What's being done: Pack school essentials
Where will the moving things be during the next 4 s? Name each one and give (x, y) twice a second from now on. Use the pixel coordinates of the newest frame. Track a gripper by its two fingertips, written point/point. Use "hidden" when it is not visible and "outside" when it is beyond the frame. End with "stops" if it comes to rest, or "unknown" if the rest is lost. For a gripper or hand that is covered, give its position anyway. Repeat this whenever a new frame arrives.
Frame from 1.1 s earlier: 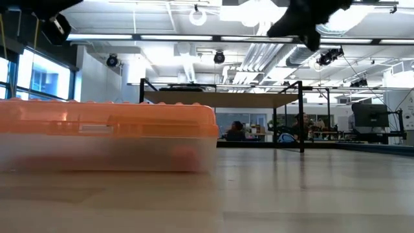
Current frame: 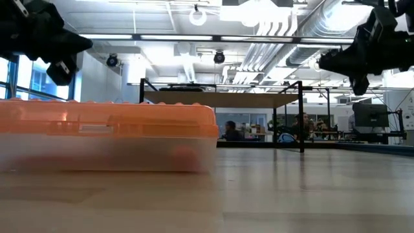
robot's left gripper: (90, 36)/(90, 36) (94, 40)/(94, 40) (96, 42)/(96, 42) stops
robot's right gripper: (318, 65)/(318, 65) (318, 71)/(318, 71) (317, 75)/(317, 75) stops

